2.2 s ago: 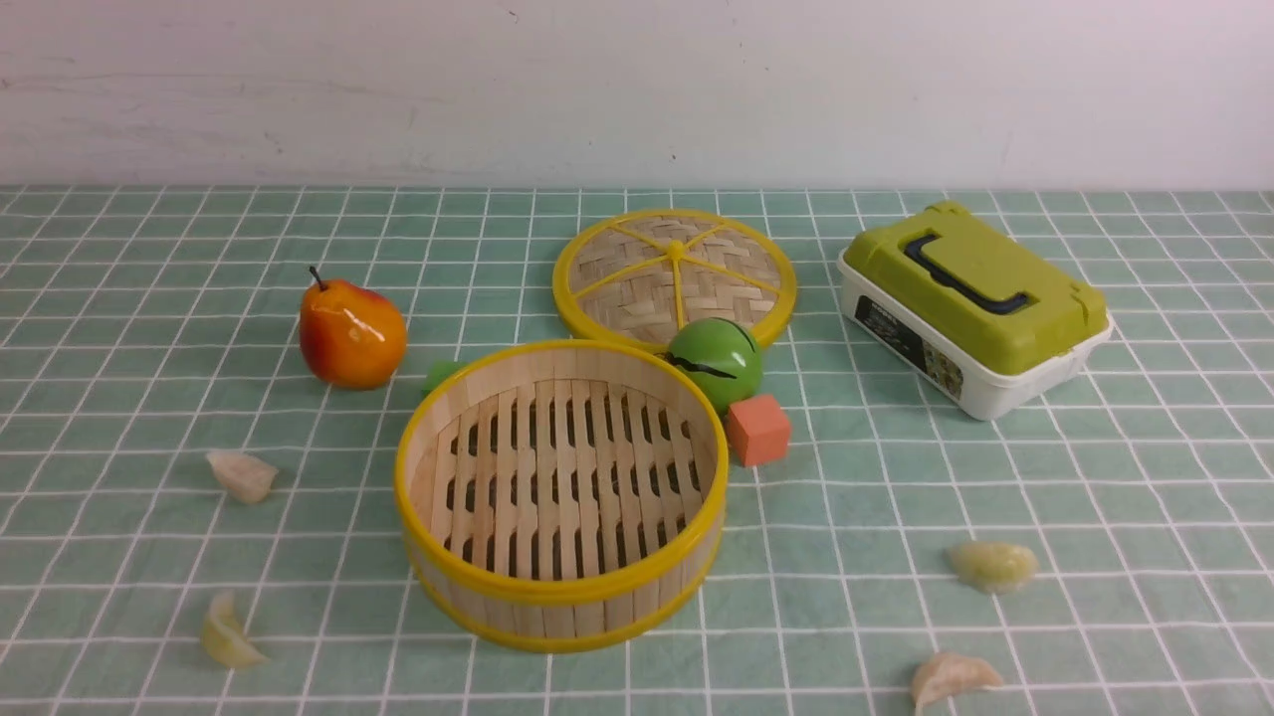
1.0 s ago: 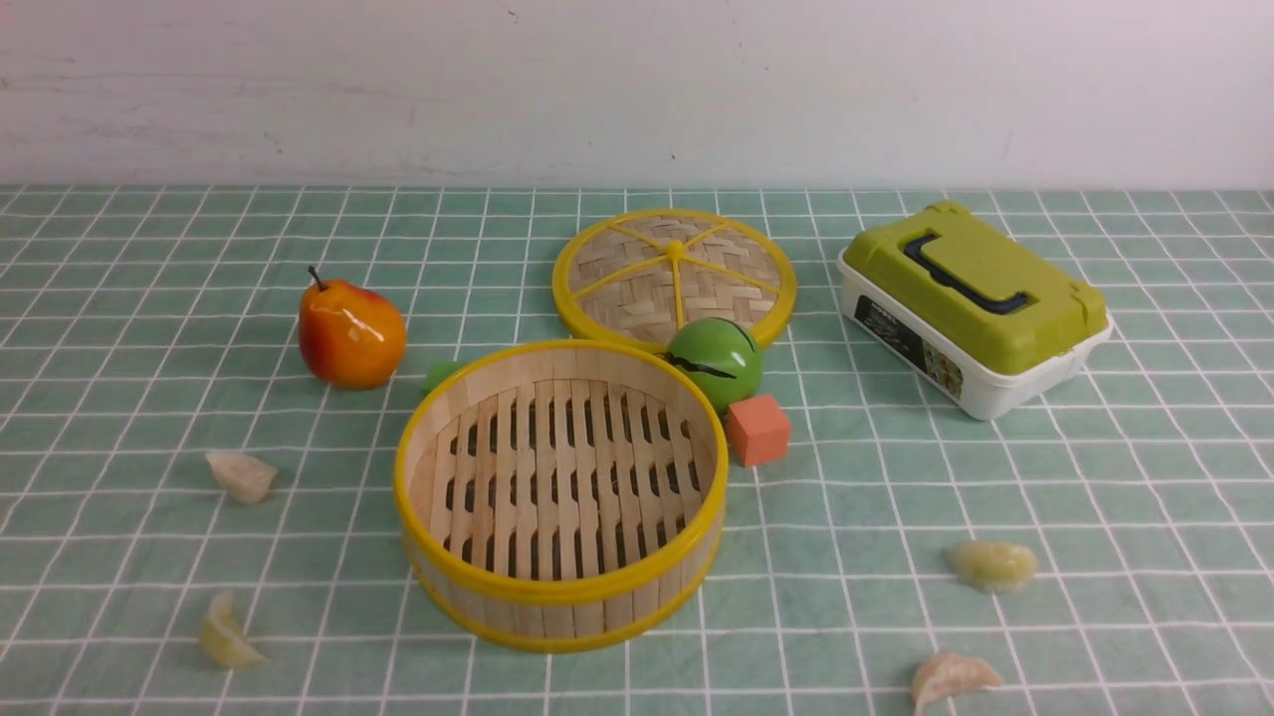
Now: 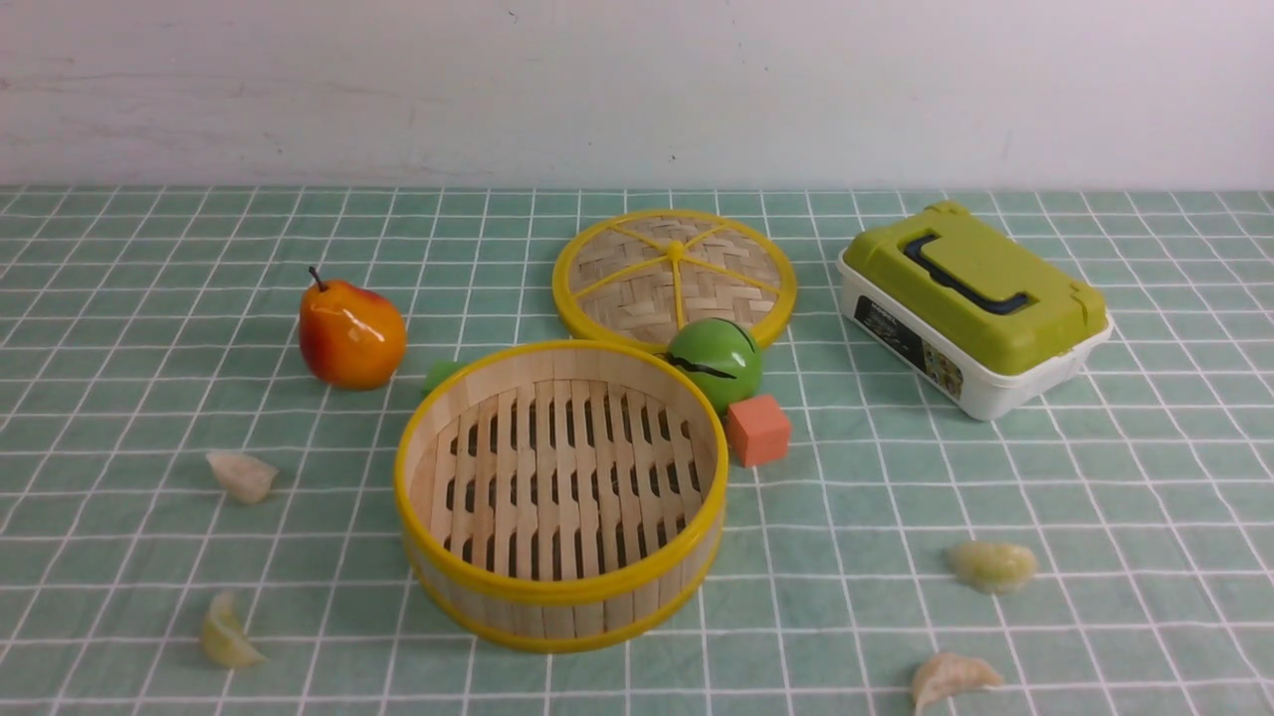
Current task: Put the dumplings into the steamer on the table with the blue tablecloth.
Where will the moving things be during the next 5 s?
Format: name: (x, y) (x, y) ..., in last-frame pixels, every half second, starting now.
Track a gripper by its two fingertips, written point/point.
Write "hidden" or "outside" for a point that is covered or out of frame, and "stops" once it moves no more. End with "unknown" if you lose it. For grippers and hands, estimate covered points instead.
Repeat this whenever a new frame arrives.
pale green dumpling: (227, 634) (227, 634) (227, 634) (225, 640) (370, 490) (498, 426) (499, 439) stops
white dumpling: (241, 475) (241, 475) (241, 475) (241, 475) hidden (241, 475) (241, 475) (266, 462) (327, 429) (389, 395) (461, 394)
robot's left gripper: outside (15, 525)/(15, 525) (169, 608)/(233, 582) (201, 655)/(236, 645) (440, 363)/(472, 359) (489, 445)/(523, 443) (332, 304)/(405, 304) (202, 450)/(265, 428) (209, 496)/(267, 468) (244, 455)/(279, 441) (554, 417)/(589, 416)
robot's right gripper: outside outside (1185, 677)/(1188, 676) (1175, 676)/(1181, 674) (1173, 666)/(1180, 663) stops

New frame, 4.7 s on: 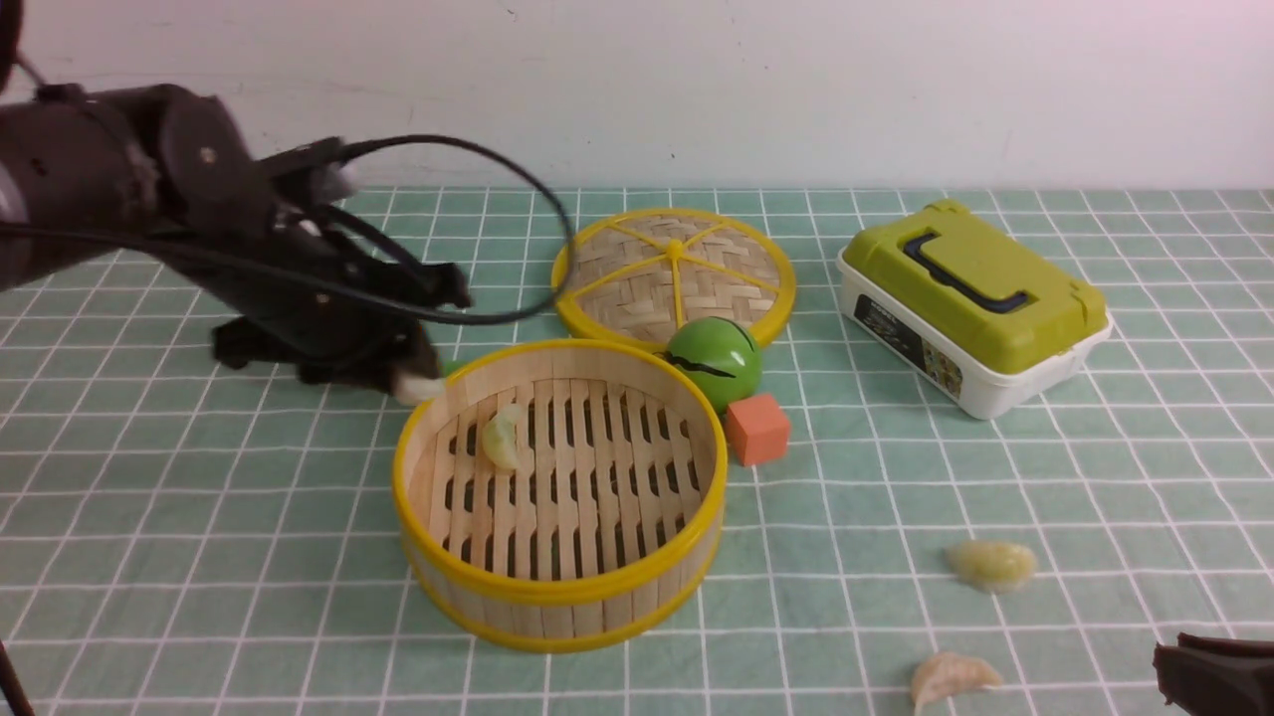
white dumpling: (414, 382) (493, 403) (571, 423) (587, 428) stops
white dumpling: (953, 678) (953, 678) (953, 678) (953, 678) (953, 678) (953, 678) (930, 674) (776, 505) (688, 509) (600, 513) (512, 517)
robot's left gripper: (394, 379)/(429, 370) (582, 424)/(616, 425) (562, 418)/(623, 421) (395, 111)/(413, 111) (52, 668)/(52, 668) outside outside outside stops
robot's right gripper: (1165, 668)/(1186, 661) (1164, 669)/(1187, 660) (1163, 669)/(1188, 660) outside outside/(1058, 652) (956, 685)/(956, 615) (951, 689)/(952, 660) (798, 545)/(820, 534) (534, 503)/(561, 496) (479, 509)/(548, 504) (822, 334)/(880, 290)

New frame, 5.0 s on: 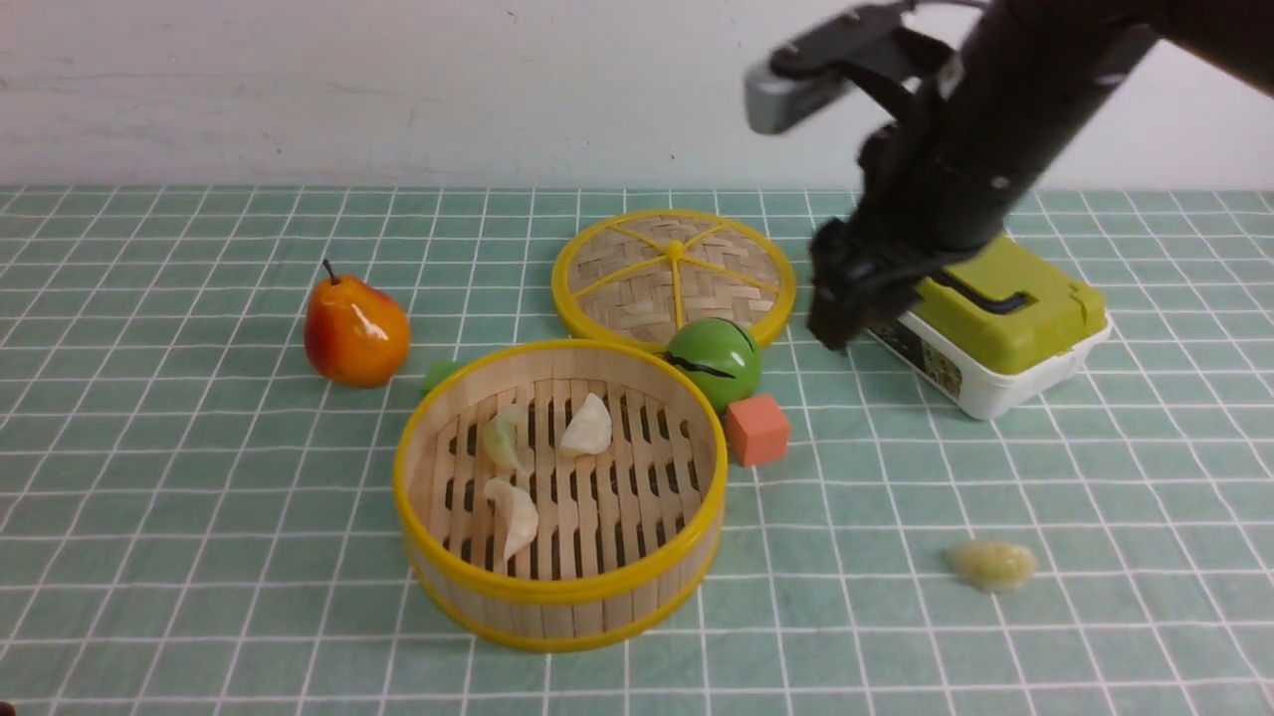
pale green dumpling: (993, 565) (983, 560) (973, 556) (875, 483) (680, 452) (584, 464) (584, 477) (585, 491) stops
robot's right gripper: (822, 334)/(880, 290) (980, 591)/(1012, 543) (960, 573)/(992, 526) (958, 544)/(978, 531) (603, 421)/(626, 416) (575, 487)/(628, 485) (859, 142)/(859, 142) outside outside outside outside

